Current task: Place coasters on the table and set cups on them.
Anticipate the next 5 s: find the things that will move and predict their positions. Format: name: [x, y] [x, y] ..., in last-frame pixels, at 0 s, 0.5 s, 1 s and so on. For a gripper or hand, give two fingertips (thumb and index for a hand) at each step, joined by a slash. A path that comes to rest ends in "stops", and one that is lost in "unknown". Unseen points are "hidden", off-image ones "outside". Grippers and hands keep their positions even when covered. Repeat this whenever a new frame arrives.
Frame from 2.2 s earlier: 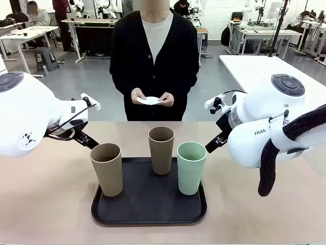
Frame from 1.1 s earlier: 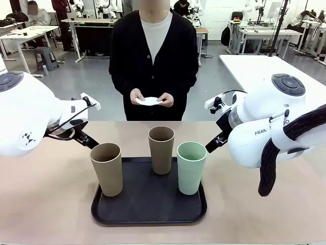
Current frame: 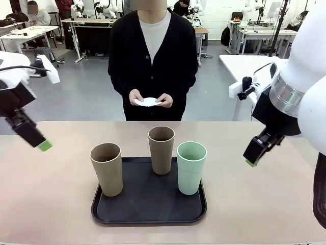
white paper coaster: [148, 103] [148, 103] [148, 102] [148, 102] [147, 102] [148, 103] [149, 116] [151, 139] stops
stack of white paper coasters: [147, 102] [147, 102] [147, 102] [146, 102] [146, 102] [145, 102] [142, 102] [138, 102] stops
hand on the left: [143, 101]/[142, 104] [143, 101]/[142, 104] [143, 101]/[142, 104] [143, 101]/[141, 104] [143, 101]/[141, 104] [142, 101]/[141, 104] [139, 100]/[138, 104] [135, 100]/[134, 104] stops
hand on the right: [156, 101]/[156, 105] [156, 101]/[156, 105] [156, 101]/[156, 104] [156, 101]/[155, 104] [156, 101]/[155, 104] [158, 101]/[156, 105] [159, 113]/[158, 118] [159, 133]/[160, 138] [156, 120]/[158, 124] [149, 108]/[151, 111] [143, 102]/[144, 106]
robot's left gripper: [48, 147]/[34, 127] [49, 147]/[35, 128] [26, 112]/[28, 120] [3, 98]/[8, 122] outside outside outside outside outside outside [4, 121]/[2, 120]
robot's right gripper: [274, 142]/[250, 161] [273, 143]/[249, 160] [297, 137]/[287, 130] outside outside outside stops

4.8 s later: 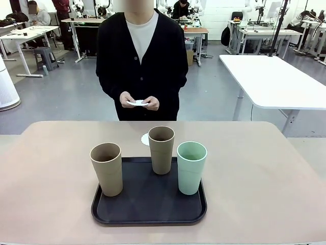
stack of white paper coasters: [138, 103] [139, 104] [143, 103] [148, 102] [151, 102] stops
hand on the left: [135, 102]/[134, 106] [136, 103]/[135, 106] [140, 102]/[139, 105] [145, 101]/[144, 105] [148, 101]/[147, 104] stops
hand on the right: [143, 102]/[143, 106] [144, 103]/[144, 106] [148, 102]/[148, 105] [153, 100]/[153, 104] [155, 100]/[156, 104] stops
robot's left gripper: outside [21, 151]/[23, 131] [42, 149]/[43, 124] [43, 148]/[45, 123] [38, 142]/[52, 119] [50, 142]/[71, 120] [57, 154]/[75, 136] [59, 155]/[76, 136] [57, 156]/[74, 138] [64, 167]/[81, 148] [69, 165]/[83, 145]

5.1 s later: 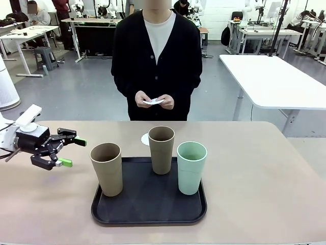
brown cup: [108, 169] [108, 169] [108, 169] [108, 169] [108, 169] [109, 169] [110, 171] [111, 172] [112, 172] [112, 172] [109, 154]
robot's left gripper: [72, 164]/[86, 144] [85, 167]/[97, 149] [92, 174]/[105, 156] [92, 178]/[107, 160] [96, 183]/[111, 164] [99, 184]/[115, 166] [101, 187]/[117, 169] [105, 190]/[121, 171] [108, 191]/[125, 172] [122, 184]/[124, 181] [113, 181]/[127, 164]

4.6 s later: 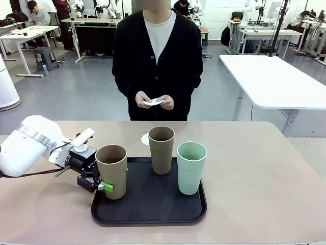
brown cup: [113, 171] [108, 150] [104, 129] [103, 114] [114, 97] [133, 83] [141, 88] [141, 89] [141, 93] [143, 100] [145, 108]
robot's left gripper: [122, 184]/[124, 181] [112, 174]/[126, 157] [108, 141]/[121, 123] [109, 142]/[121, 124] [125, 105]/[130, 94] [144, 94]/[146, 85] [149, 102]/[151, 92] [148, 103]/[151, 93] [148, 104]/[150, 94] [148, 112]/[150, 103] [150, 118]/[152, 110]

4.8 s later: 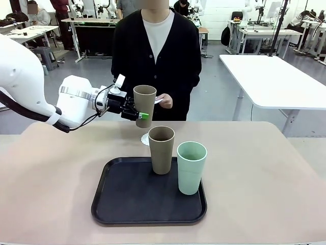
brown cup: [145, 106] [146, 110] [148, 115] [150, 118] [151, 121] stops
robot's left gripper: [149, 117]/[151, 108] [151, 121]/[154, 113] [152, 127]/[155, 119] [155, 129]/[159, 121] [156, 130]/[159, 122] [156, 132]/[160, 124] [155, 133]/[159, 124] [154, 135]/[159, 126] [153, 135]/[158, 125] [152, 135]/[157, 126] [150, 135]/[156, 125]

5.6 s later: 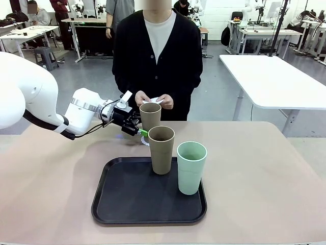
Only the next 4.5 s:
robot's left gripper: [148, 135]/[154, 124] [143, 133]/[149, 123] [126, 124]/[131, 112] [112, 139]/[110, 123] [119, 127]/[113, 115] [122, 124]/[116, 113] [123, 124]/[115, 113] [95, 129]/[79, 127] [32, 106]/[27, 115] outside

